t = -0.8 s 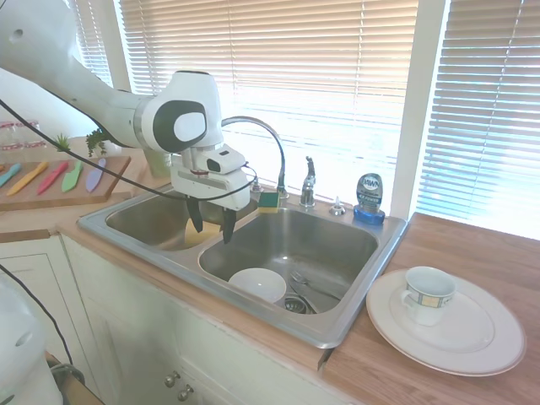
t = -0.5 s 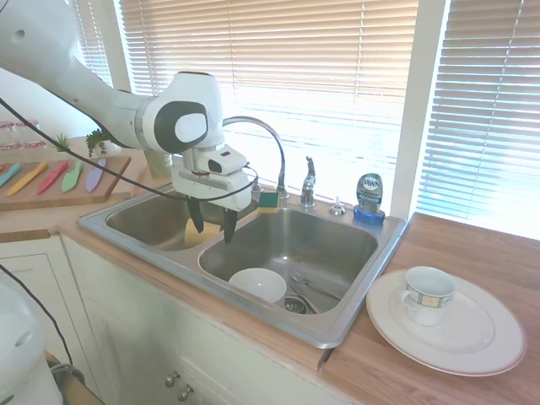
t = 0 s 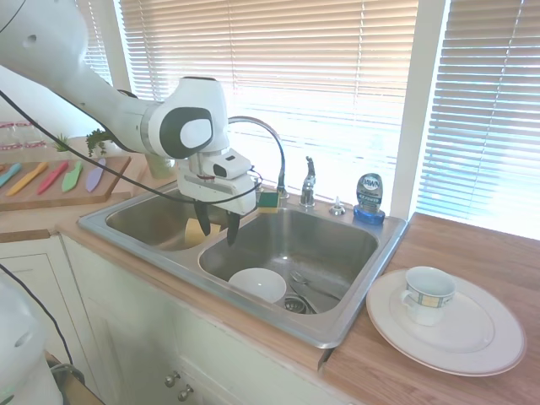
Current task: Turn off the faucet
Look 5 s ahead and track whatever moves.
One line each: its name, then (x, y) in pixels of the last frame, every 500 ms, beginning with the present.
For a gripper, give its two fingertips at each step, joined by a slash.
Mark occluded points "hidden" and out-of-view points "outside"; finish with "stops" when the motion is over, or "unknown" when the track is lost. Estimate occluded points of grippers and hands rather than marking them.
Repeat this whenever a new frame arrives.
chrome faucet handle: (310, 171) (310, 171) (310, 171) (310, 171) (310, 171) (310, 171) (310, 171) (309, 173) (307, 177) (304, 182) (305, 184)
gripper: (233, 242)/(209, 231) (231, 240)/(217, 234) (241, 221)/(239, 220) (282, 183)/(282, 183) (299, 154)/(299, 154) (311, 141)/(311, 141) (314, 152)/(314, 152) (311, 162)/(311, 162) (309, 169)/(309, 169) (305, 181)/(305, 181) (289, 191)/(289, 191)

